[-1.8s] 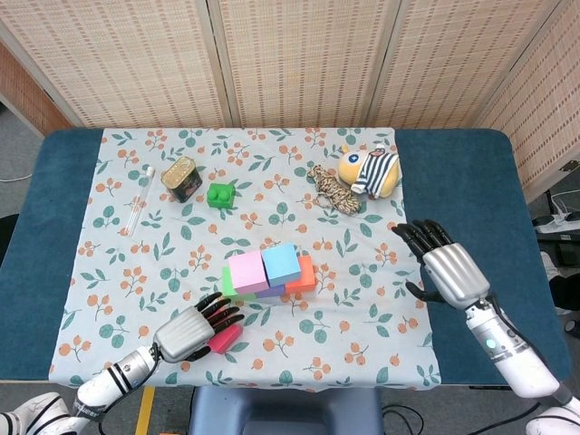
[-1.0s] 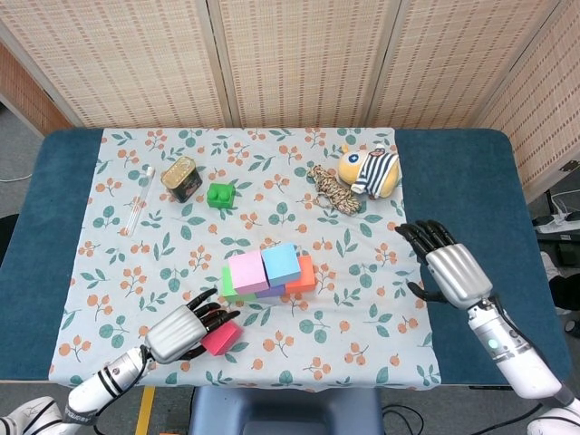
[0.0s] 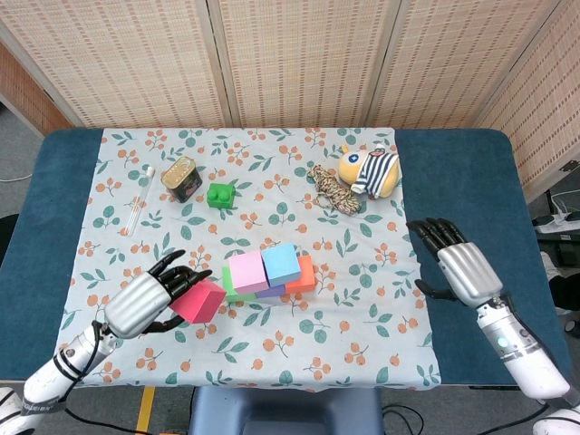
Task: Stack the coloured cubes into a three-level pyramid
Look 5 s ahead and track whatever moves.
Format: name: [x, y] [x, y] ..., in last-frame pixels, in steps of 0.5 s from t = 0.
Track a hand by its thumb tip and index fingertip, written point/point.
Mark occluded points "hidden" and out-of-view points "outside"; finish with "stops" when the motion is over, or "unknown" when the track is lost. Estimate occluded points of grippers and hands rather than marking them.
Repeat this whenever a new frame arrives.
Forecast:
red cube: [198, 300] [214, 256] [259, 262] [259, 257] [253, 251] [249, 257] [250, 259] [250, 259] [251, 261] [255, 262] [256, 259]
left robot hand: [184, 317]/[212, 272] [201, 274]/[227, 225] [243, 275]/[283, 241] [245, 269]/[287, 239] [238, 263]/[282, 234] [234, 269]/[277, 240] [234, 271]/[279, 243] [235, 272]/[279, 244] [236, 274]/[280, 245] [239, 275]/[281, 248] [241, 274]/[283, 247]
right robot hand: [416, 281]/[406, 224] [428, 278]/[421, 220] [433, 281]/[430, 222] [438, 280]/[436, 222] [439, 280]/[438, 223] [436, 282]/[435, 225] [436, 283]/[436, 225] [436, 283]/[436, 225] [437, 282]/[438, 224] stops

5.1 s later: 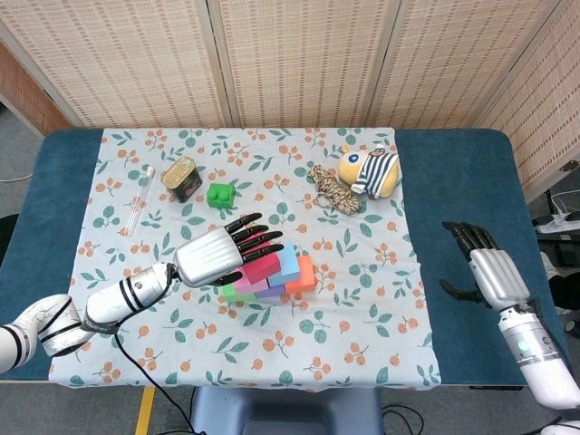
left robot hand: [242, 274]/[284, 247] [196, 254]/[221, 209] [128, 285]/[134, 237] [103, 290]/[102, 241] [102, 289]/[102, 241] [106, 291]/[105, 242] [108, 293]/[108, 244] [109, 294]/[110, 245] [109, 294]/[110, 245] [108, 293]/[109, 244] [105, 293]/[105, 243]
right robot hand: [440, 280]/[442, 222] [425, 278]/[423, 220] [361, 272]/[340, 214] [293, 276]/[262, 222] [268, 276]/[239, 229] [271, 271]/[251, 230] [273, 270]/[253, 227] [273, 273]/[254, 230] [271, 274]/[252, 231] [272, 274]/[248, 224] [295, 270]/[270, 214]

